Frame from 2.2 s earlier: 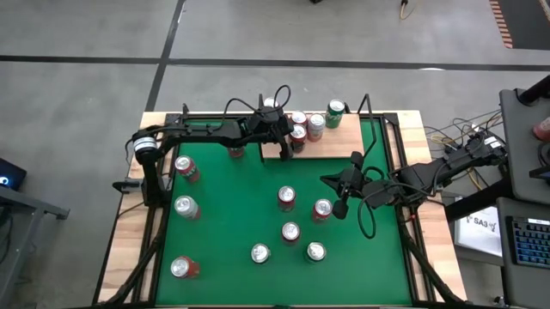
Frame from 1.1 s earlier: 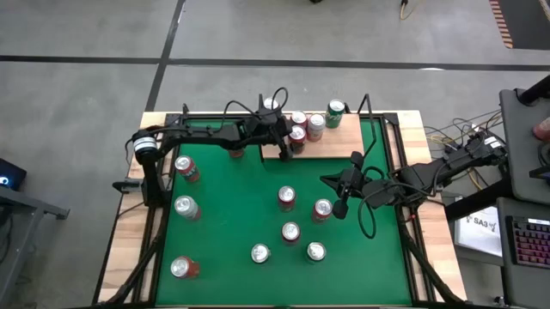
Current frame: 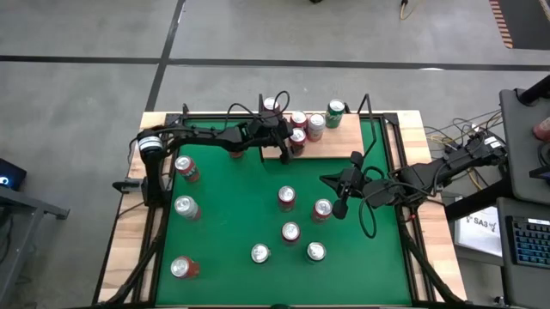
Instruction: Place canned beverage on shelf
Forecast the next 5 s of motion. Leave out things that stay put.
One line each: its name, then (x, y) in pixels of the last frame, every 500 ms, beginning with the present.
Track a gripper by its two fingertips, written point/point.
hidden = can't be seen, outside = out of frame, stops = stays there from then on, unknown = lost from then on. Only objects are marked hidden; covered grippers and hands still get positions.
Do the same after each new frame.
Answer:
robot's left gripper: (299, 129)/(304, 146) (299, 127)/(304, 144) (292, 125)/(295, 144) (265, 138)/(267, 157) (241, 138)/(243, 157) stops
robot's right gripper: (320, 178)/(320, 178) (319, 178)/(319, 178) (314, 170)/(314, 170) (310, 154)/(310, 154) (301, 138)/(301, 138) (302, 134)/(302, 134) stops

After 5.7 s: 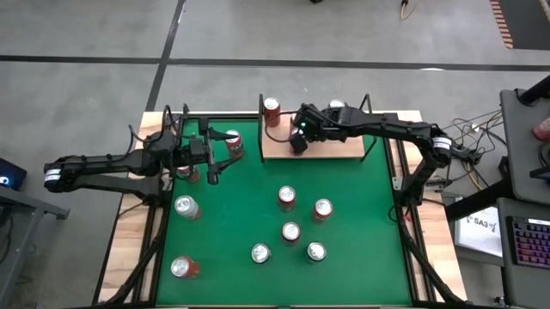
robot's right gripper: (307, 130)/(307, 130) (296, 145)/(296, 145) (298, 149)/(298, 149) (297, 145)/(297, 145) (298, 143)/(298, 143) (298, 142)/(298, 142) (298, 140)/(298, 140) (298, 135)/(298, 135) (299, 133)/(299, 133) (301, 129)/(301, 129) (298, 128)/(299, 128)

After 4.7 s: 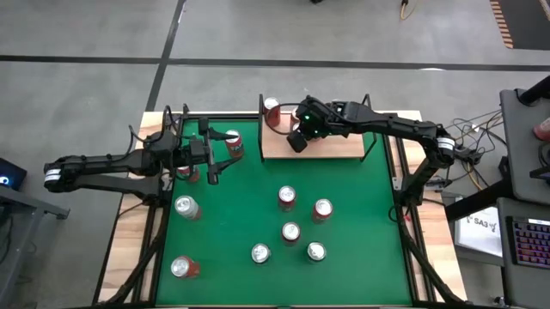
robot's left gripper: (238, 137)/(241, 156) (238, 137)/(241, 156) (238, 137)/(241, 156) (240, 143)/(241, 162) (247, 170)/(244, 189) (250, 189)/(245, 207) (254, 218)/(248, 234) (255, 242)/(248, 260) (257, 245)/(252, 263) (257, 243)/(254, 261) (258, 237)/(255, 259)
robot's right gripper: (300, 129)/(300, 129) (298, 128)/(298, 128) (299, 128)/(299, 128) (298, 133)/(298, 133) (304, 163)/(304, 163) (308, 196)/(308, 195) (310, 204)/(310, 204) (310, 205)/(310, 205) (312, 212)/(312, 211) stops

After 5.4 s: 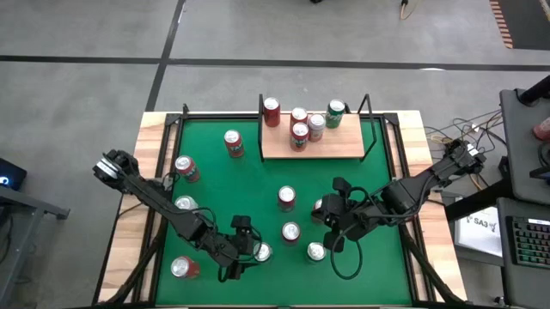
green soda can: (263, 253) (264, 253) (262, 242) (263, 223) (265, 203) (268, 183) (269, 182) (270, 180) (292, 166) (325, 150) (341, 144)
robot's left gripper: (261, 242)/(257, 265) (266, 246)/(264, 265) (265, 239)/(264, 259) (258, 207)/(261, 228) (263, 186)/(268, 206) (266, 172)/(272, 192) (266, 171)/(272, 192) (266, 170)/(272, 195) (251, 158)/(257, 186) (249, 156)/(254, 185) (251, 160)/(255, 189)
robot's right gripper: (312, 214)/(312, 214) (309, 219)/(309, 219) (300, 225)/(300, 225) (281, 226)/(283, 214) (274, 213)/(280, 190) (267, 193)/(274, 172) (268, 189)/(274, 172) (268, 190)/(274, 172) (291, 169)/(299, 153) (319, 158)/(330, 147) (334, 151)/(346, 146)

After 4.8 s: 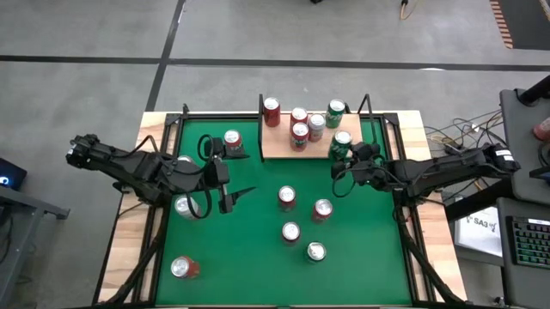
robot's left gripper: (250, 157)/(255, 185) (255, 168)/(258, 196) (257, 176)/(258, 204) (251, 171)/(252, 200) (241, 165)/(243, 193) (236, 162)/(238, 190) (236, 162)/(238, 190) (236, 163)/(238, 190) (237, 165)/(238, 192) (236, 163)/(238, 187) (233, 158)/(238, 181)
robot's right gripper: (332, 151)/(345, 145) (335, 149)/(348, 143) (336, 147)/(349, 142) (337, 146)/(351, 141) (334, 146)/(348, 143) (334, 144)/(348, 141) (333, 143)/(349, 141) (333, 139)/(351, 137) (330, 133)/(344, 128) (320, 143)/(335, 135) (327, 159)/(339, 153)

